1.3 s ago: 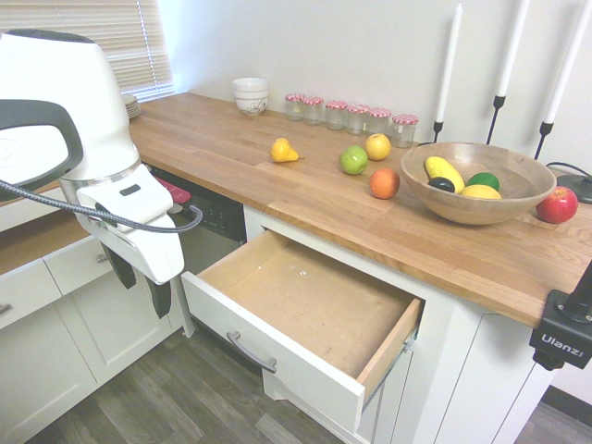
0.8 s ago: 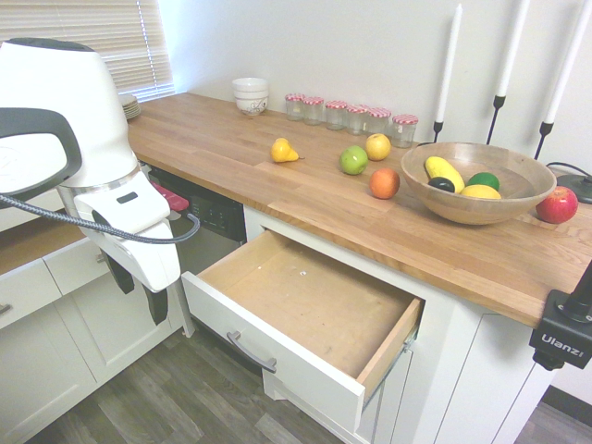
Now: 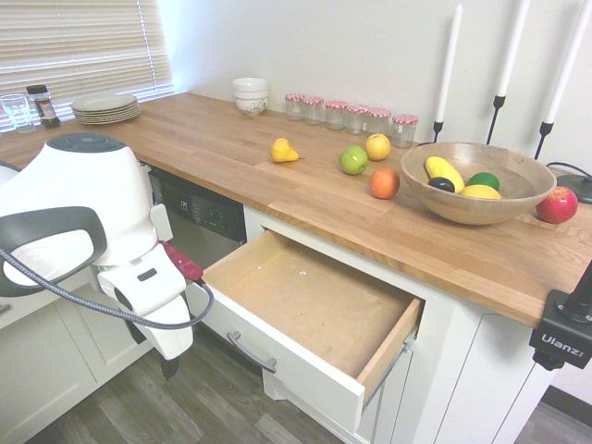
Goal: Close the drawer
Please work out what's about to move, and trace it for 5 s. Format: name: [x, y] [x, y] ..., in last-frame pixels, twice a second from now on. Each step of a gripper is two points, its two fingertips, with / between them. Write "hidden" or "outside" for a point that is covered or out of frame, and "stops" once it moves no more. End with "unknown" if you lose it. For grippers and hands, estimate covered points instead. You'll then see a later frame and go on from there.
gripper: [173, 373]/[147, 343] [190, 398]/[164, 366] [199, 412]/[173, 381] [212, 416]/[186, 385] [217, 410]/[191, 381] [227, 403]/[200, 375] [224, 396]/[207, 379] [220, 389]/[217, 386] [223, 386]/[223, 386] [238, 378]/[238, 378] [255, 365]/[255, 365]

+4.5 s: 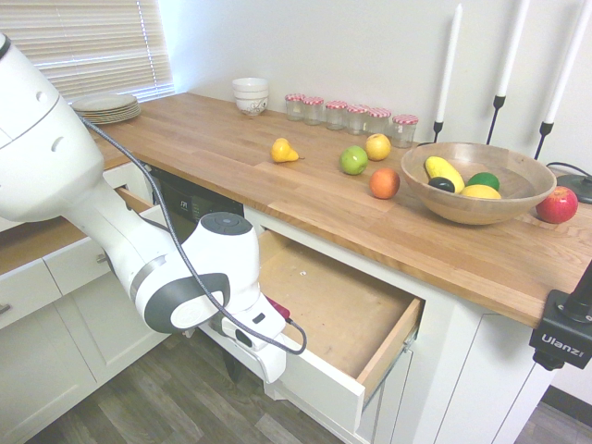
white wooden drawer with metal handle: [298, 319] [299, 318] [306, 312] [311, 307] [318, 302] [324, 296] [330, 291] [332, 289] stops
gripper: [238, 378]/[238, 378] [255, 365]/[255, 365] [266, 360]/[266, 360] [272, 348]/[272, 347] [283, 339]/[283, 339] [297, 331]/[297, 331] [307, 318]/[307, 318] [317, 314]/[317, 314] [316, 315]/[316, 315] [293, 300]/[293, 300] [259, 296]/[259, 296]

